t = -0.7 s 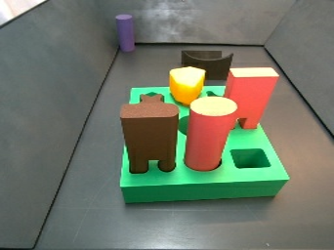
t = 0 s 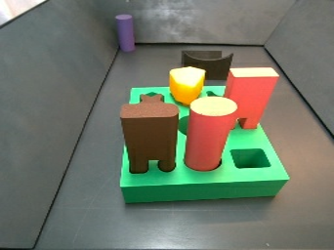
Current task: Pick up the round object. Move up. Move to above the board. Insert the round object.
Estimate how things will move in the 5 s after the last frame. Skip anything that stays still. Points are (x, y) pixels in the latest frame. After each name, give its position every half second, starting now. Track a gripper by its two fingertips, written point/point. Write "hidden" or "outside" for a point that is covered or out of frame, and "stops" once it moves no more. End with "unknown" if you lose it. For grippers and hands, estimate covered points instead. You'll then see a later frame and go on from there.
purple cylinder: (126, 33) (126, 33) (126, 33) (126, 33) (127, 32) (128, 32) (128, 29) (128, 26) (128, 22) (129, 15) (132, 4)
gripper: (163, 4)/(132, 3) (142, 10)/(115, 9) (129, 15)/(103, 15) (133, 16)/(107, 17) (139, 19)/(113, 21) (134, 22)/(122, 23) (134, 22)/(122, 23) (135, 21)/(123, 22) (134, 12)/(122, 13) (134, 3)/(122, 4) outside

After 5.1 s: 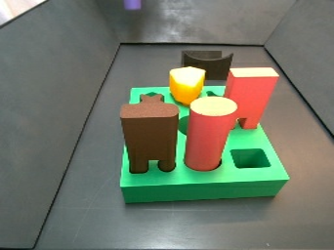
purple cylinder: (133, 2) hidden hidden hidden hidden (154, 1) (162, 4) (181, 17) (203, 41) (204, 62) (200, 81)
gripper: outside outside outside outside outside outside outside outside (225, 20)/(194, 20) (224, 60)/(197, 60) (215, 84)/(190, 83)

